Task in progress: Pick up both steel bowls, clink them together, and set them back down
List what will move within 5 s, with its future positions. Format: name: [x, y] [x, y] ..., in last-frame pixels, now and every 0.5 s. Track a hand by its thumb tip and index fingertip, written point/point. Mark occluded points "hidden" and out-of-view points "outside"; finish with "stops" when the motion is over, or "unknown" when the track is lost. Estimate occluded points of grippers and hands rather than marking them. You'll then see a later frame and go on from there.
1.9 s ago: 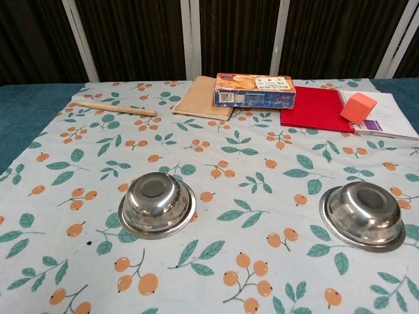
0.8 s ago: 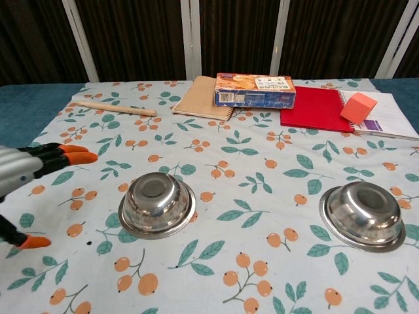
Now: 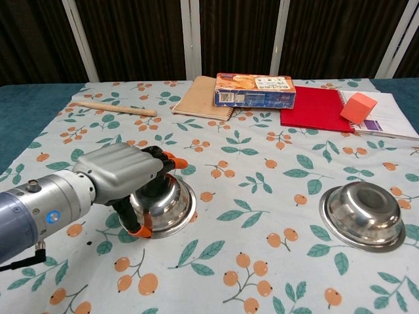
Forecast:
steel bowl: [157, 206] [163, 205] [158, 178] [73, 147] [46, 127] [45, 124] [48, 126] [52, 130] [53, 133] [67, 123] [91, 71]
steel bowl: [362, 217] [362, 217] [362, 217] [362, 217] [362, 217] [362, 217] [362, 217] [372, 220] [374, 219] [374, 192] [401, 115]
left robot hand: [151, 234]/[187, 164] [155, 233]/[191, 179] [144, 209]/[186, 149] [58, 182]/[106, 117] [33, 163]/[79, 97] [33, 158]/[78, 94] [35, 160]/[81, 96] [39, 165]/[85, 101] [41, 167]/[86, 103] [56, 158]/[98, 91] [85, 119]/[115, 22]
right robot hand: outside outside outside outside [395, 248]/[354, 173] [365, 245]/[327, 174] [367, 246]/[323, 180] [378, 245]/[334, 183] [379, 244]/[339, 191] [376, 217]/[344, 162] [393, 123]/[376, 81]

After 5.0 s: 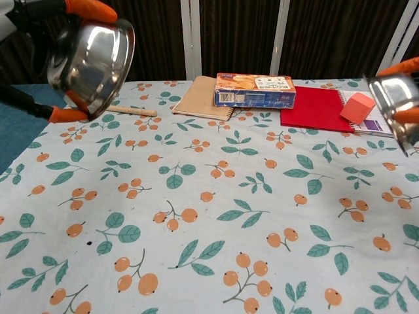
steel bowl: [92, 68] [103, 43] [138, 35] [190, 41] [228, 49] [252, 52] [229, 44] [254, 50] [263, 42] [234, 44] [193, 89]
steel bowl: [403, 110] [401, 55] [380, 49] [342, 49] [309, 52] [309, 50] [337, 45] [313, 48] [299, 52] [342, 57] [374, 101]
left robot hand: [87, 116]/[117, 18] [108, 94]/[127, 4] [141, 89]/[162, 0] [185, 98]/[220, 0] [216, 109]/[264, 0] [238, 112]/[294, 0] [217, 102]/[270, 0] [237, 110]/[297, 0] [251, 98]/[304, 0] [219, 102]/[274, 0] [177, 137]/[224, 41]
right robot hand: [394, 116]/[378, 75] [413, 44]/[367, 51] [417, 7]/[333, 57] [379, 0]/[301, 54] [340, 0]/[279, 53] [340, 0]/[284, 55] [374, 0]/[310, 53] [349, 0]/[289, 52] [332, 0]/[276, 55] [371, 10]/[315, 47] [382, 101]/[347, 67]

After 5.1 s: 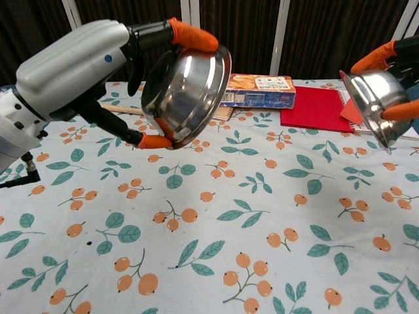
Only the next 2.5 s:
steel bowl: [187, 96] [159, 167] [156, 188] [157, 201] [160, 207] [160, 207]
steel bowl: [378, 108] [378, 164] [366, 185] [354, 203] stops
left robot hand: [172, 143]/[217, 47] [143, 203]/[186, 136] [141, 219]/[184, 148] [151, 217]/[185, 146] [113, 200]/[140, 126] [36, 198]/[72, 109]
right robot hand: [382, 115]/[352, 71] [380, 184]/[354, 133] [369, 205]/[340, 137] [354, 203]/[330, 137] [344, 185]/[328, 128] outside

